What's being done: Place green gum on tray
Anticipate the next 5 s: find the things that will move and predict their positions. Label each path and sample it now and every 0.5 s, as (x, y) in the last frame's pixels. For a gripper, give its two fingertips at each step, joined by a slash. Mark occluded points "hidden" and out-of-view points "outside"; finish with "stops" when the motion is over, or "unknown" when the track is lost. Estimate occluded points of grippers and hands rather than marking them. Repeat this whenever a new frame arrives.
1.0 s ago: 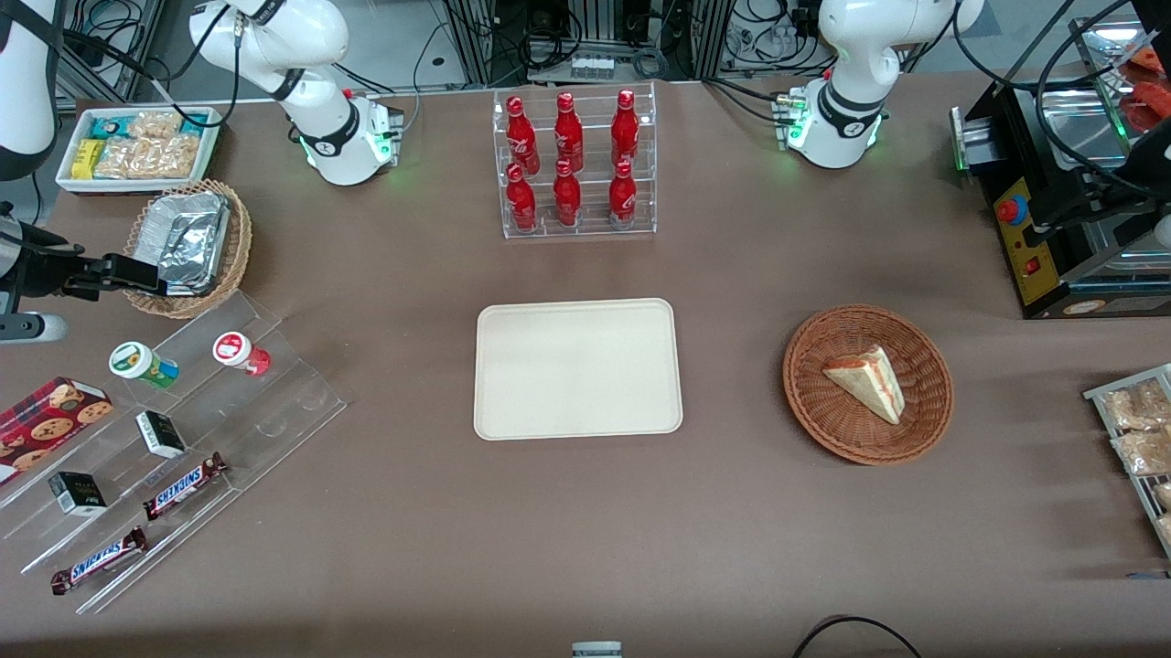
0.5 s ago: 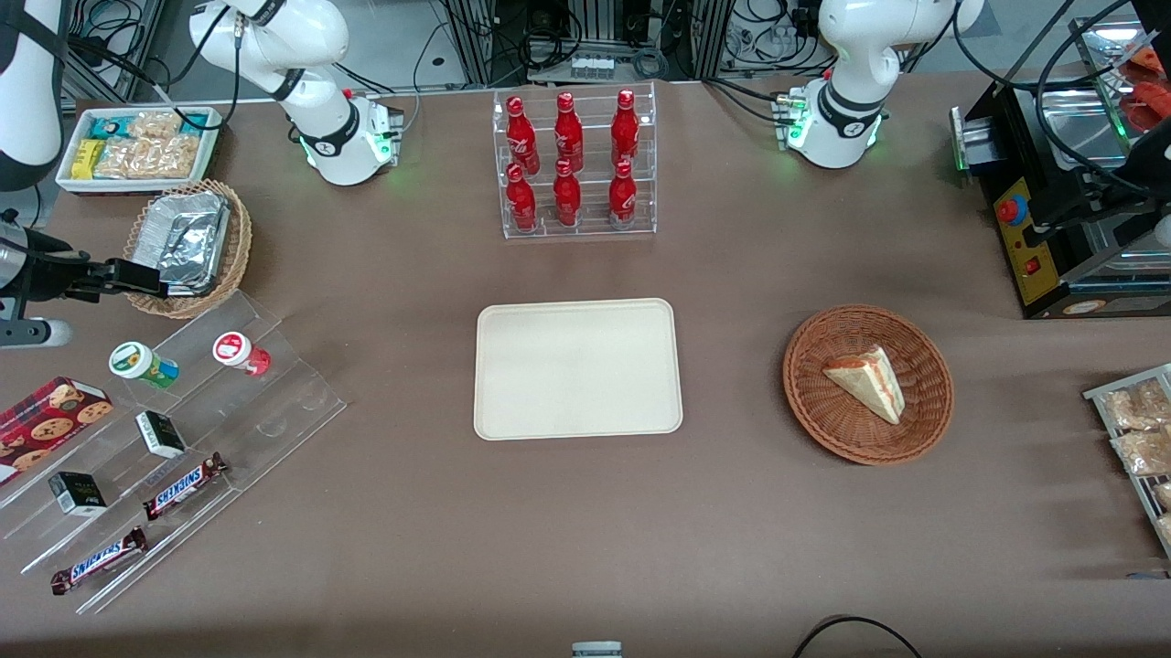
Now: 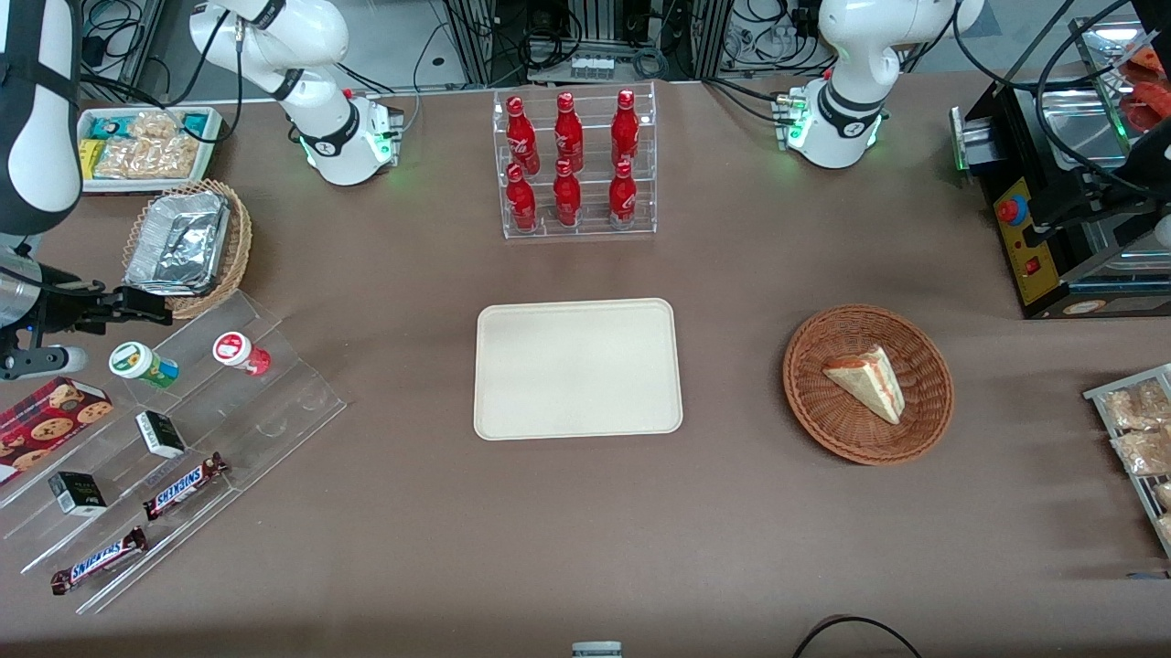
green gum bottle with white lid: (143, 364) (143, 364) (143, 364) (143, 364) (143, 364) (143, 364) (192, 358) (246, 353) (341, 340) (448, 336) hidden
gripper: (106, 329)/(167, 320) (82, 363)/(139, 331) (85, 382)/(135, 341) (96, 385)/(145, 345) (107, 385)/(155, 346) (120, 379)/(150, 355) (124, 374)/(154, 348) (196, 364)/(228, 341) (319, 337)/(353, 323) (425, 328)/(459, 321) (507, 340)/(539, 337)

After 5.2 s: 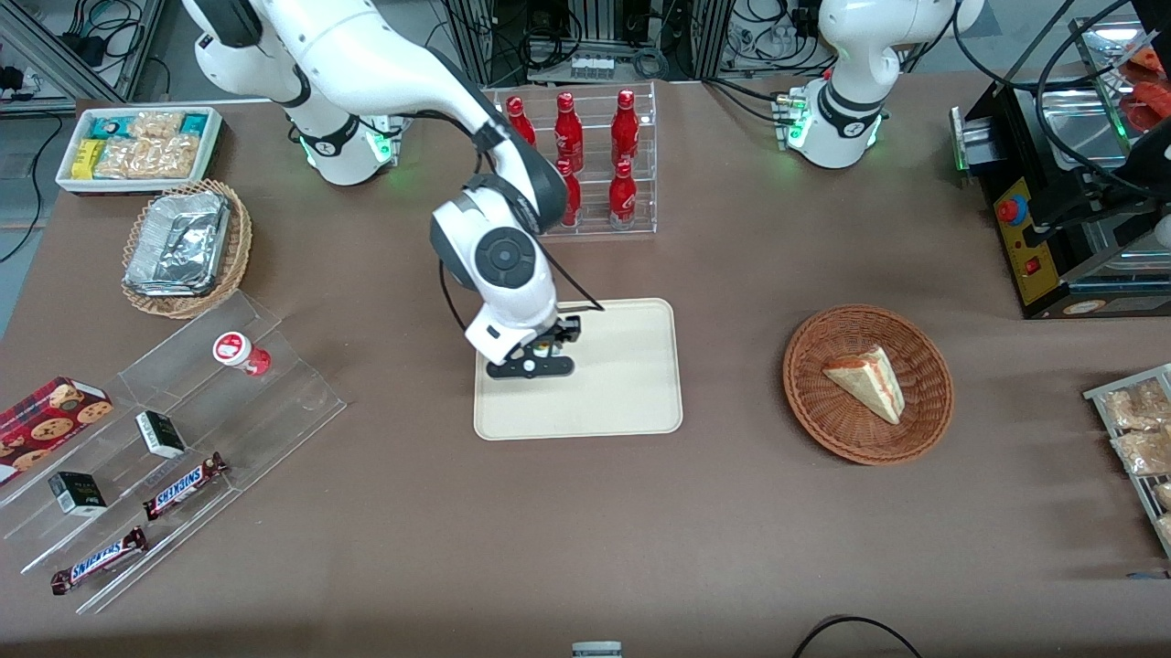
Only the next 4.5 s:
gripper: (526, 346)/(557, 344) (550, 361)/(581, 360) (554, 366)/(584, 365) (546, 368)/(592, 367) (545, 370)/(593, 368) (529, 367)/(581, 362) (475, 333)/(533, 322) (421, 318)/(483, 304) (338, 332)/(403, 325) (220, 345)/(284, 342)

